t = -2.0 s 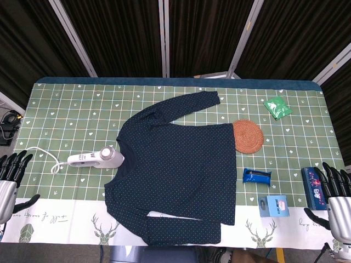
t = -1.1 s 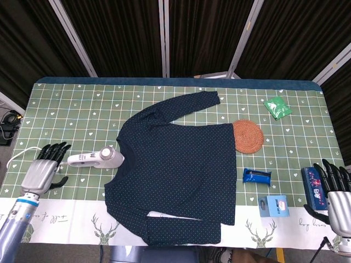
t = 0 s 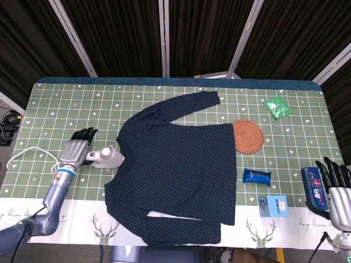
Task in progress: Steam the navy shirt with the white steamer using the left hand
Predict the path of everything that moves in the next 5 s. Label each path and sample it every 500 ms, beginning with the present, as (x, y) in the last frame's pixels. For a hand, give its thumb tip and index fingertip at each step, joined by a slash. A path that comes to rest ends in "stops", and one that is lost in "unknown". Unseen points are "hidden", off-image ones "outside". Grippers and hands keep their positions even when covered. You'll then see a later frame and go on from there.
white handheld steamer: (98, 159) (96, 154) (109, 152) (136, 156) (149, 162) (155, 166) (162, 173) (169, 183) (166, 184) (155, 179) (146, 176)
left robot hand: (92, 162)/(97, 130) (91, 157)/(93, 143) (102, 155)/(107, 143) (128, 157)/(134, 146) (142, 162)/(148, 151) (148, 166)/(155, 156) (154, 172)/(162, 163) (160, 182)/(170, 173) (158, 182)/(167, 174) (147, 178)/(157, 169) (138, 176)/(147, 166)
right robot hand: (306, 202)/(316, 161) (306, 202)/(315, 161) (306, 202)/(316, 161) (309, 201)/(320, 160) (312, 201)/(326, 160) (314, 201)/(327, 160) (314, 201)/(328, 160) (314, 201)/(328, 160) (313, 201)/(327, 160) stops

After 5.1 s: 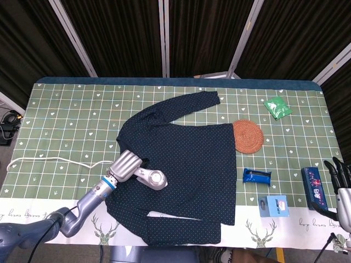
white handheld steamer: (145, 176) (157, 188) (157, 190) (144, 183) (136, 183) (145, 191) (147, 193) (133, 183) (130, 185) (137, 196) (139, 200)
left robot hand: (137, 176)/(146, 166) (149, 187)/(159, 178) (149, 189)/(159, 180) (136, 182)/(145, 173) (129, 183)/(137, 173) (138, 190)/(147, 181) (139, 193)/(149, 183) (125, 184)/(134, 173) (122, 185)/(131, 175) (128, 195)/(138, 186) (131, 198)/(141, 190)

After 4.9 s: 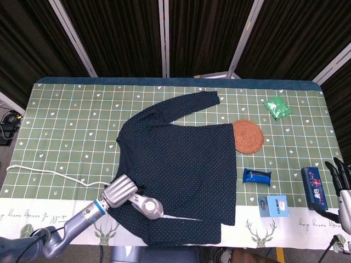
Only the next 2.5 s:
white handheld steamer: (141, 203) (133, 186) (104, 153) (96, 153) (98, 156) (98, 156)
left robot hand: (132, 201)/(143, 193) (125, 186)/(133, 178) (97, 157)/(103, 145) (91, 158)/(95, 141) (90, 163)/(95, 128) (74, 167)/(73, 129)
right robot hand: (312, 203)/(325, 162) (310, 204)/(323, 162) (308, 204)/(320, 163) (307, 205)/(318, 163) (305, 206)/(315, 164) (304, 209)/(315, 167)

